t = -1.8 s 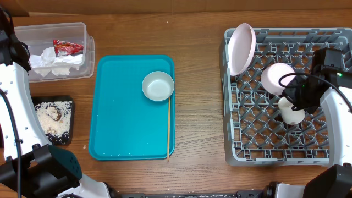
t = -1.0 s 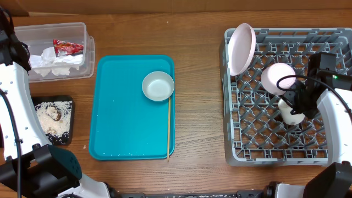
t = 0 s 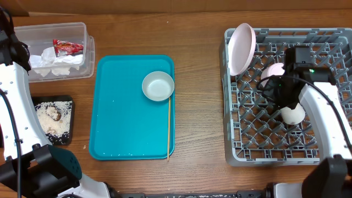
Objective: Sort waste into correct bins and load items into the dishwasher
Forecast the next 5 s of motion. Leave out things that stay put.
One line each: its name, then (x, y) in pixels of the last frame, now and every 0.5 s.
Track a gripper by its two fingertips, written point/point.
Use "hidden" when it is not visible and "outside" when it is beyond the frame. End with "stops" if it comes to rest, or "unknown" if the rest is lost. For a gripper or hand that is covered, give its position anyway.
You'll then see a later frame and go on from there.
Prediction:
pink plate: (241, 50) (241, 50) (241, 50) (241, 50) (241, 50) (241, 50) (241, 50) (241, 50) (241, 50) (238, 56) (235, 62)
robot's right gripper: (271, 98)/(271, 98) (275, 100)/(275, 100) (282, 103)/(282, 103) (291, 106)/(291, 106) (275, 108)/(275, 108) (273, 121)/(273, 121) (282, 120)/(282, 120) (288, 114)/(288, 114) (264, 93)/(264, 93) (274, 103)/(274, 103) (280, 106)/(280, 106)

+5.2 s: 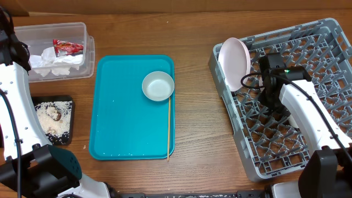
pink plate: (234, 64) (234, 64) (234, 64) (234, 64) (234, 64) (234, 64) (237, 59) (239, 53) (239, 52) (239, 52) (240, 50)
robot's right gripper: (280, 106)/(280, 106) (285, 112)/(285, 112) (292, 113)/(292, 113) (257, 85)/(279, 93) (232, 105)/(252, 108) (224, 117)/(240, 118) (228, 104)/(233, 105) (227, 95)/(230, 95) (225, 85)/(233, 86) (227, 109)/(240, 111) (227, 107)/(231, 107)

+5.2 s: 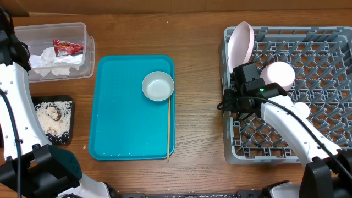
grey bowl: (158, 86) (158, 86) (158, 86) (158, 86) (158, 86) (158, 87) (158, 90) hidden hidden hidden (318, 68)
wooden chopstick: (169, 129) (169, 129) (169, 129) (169, 129) (169, 129) (169, 131) (168, 137) stops
robot's right gripper: (227, 103)/(229, 103) (225, 105)/(232, 106) (196, 61)/(210, 61) (141, 91)/(162, 79) (139, 102)/(153, 91) (143, 102)/(151, 96) (147, 98)/(147, 98) (182, 45)/(182, 45) (316, 25)/(316, 25) (312, 50)/(312, 51) (326, 62)/(326, 62)

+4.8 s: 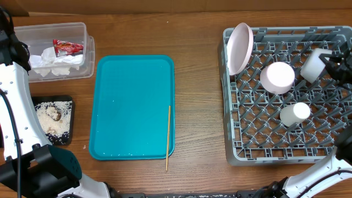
grey bowl: (316, 65) (320, 72) (324, 85) (325, 90) stops
wooden chopstick: (168, 138) (168, 138) (168, 138) (168, 138) (168, 138) (168, 138) (168, 138) (168, 138) (168, 137) (167, 135) (211, 92)
robot's right gripper: (321, 57)/(321, 57) (330, 64)/(330, 66) outside outside (200, 67)/(226, 64) (152, 117)/(180, 111) (152, 128)/(172, 127) (156, 132)/(173, 132) (157, 138)/(171, 137) (168, 137)/(169, 137) (214, 88)/(215, 89)

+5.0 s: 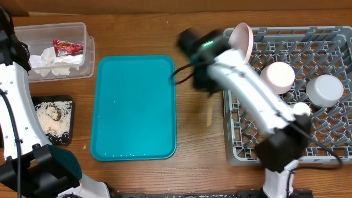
wooden chopstick: (211, 92) (250, 101) (241, 109) (237, 119) hidden hidden hidden hidden hidden hidden hidden
robot's right gripper: (214, 88)/(215, 89) (249, 99)/(249, 99) (240, 107)/(241, 107) (240, 111)/(243, 111) (252, 113)/(255, 113) (277, 112)/(308, 131) (309, 123)/(336, 149) (310, 116)/(336, 142) (299, 113)/(324, 138) (261, 99)/(282, 110) (257, 107)/(278, 111)

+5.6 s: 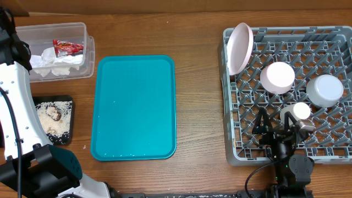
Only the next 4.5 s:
robot's left gripper: outside/(5, 52) outside/(5, 52) outside/(5, 52) outside/(5, 52) outside/(3, 51) outside outside (38, 112)/(58, 84) (83, 113)/(106, 102) (94, 121)/(119, 115)

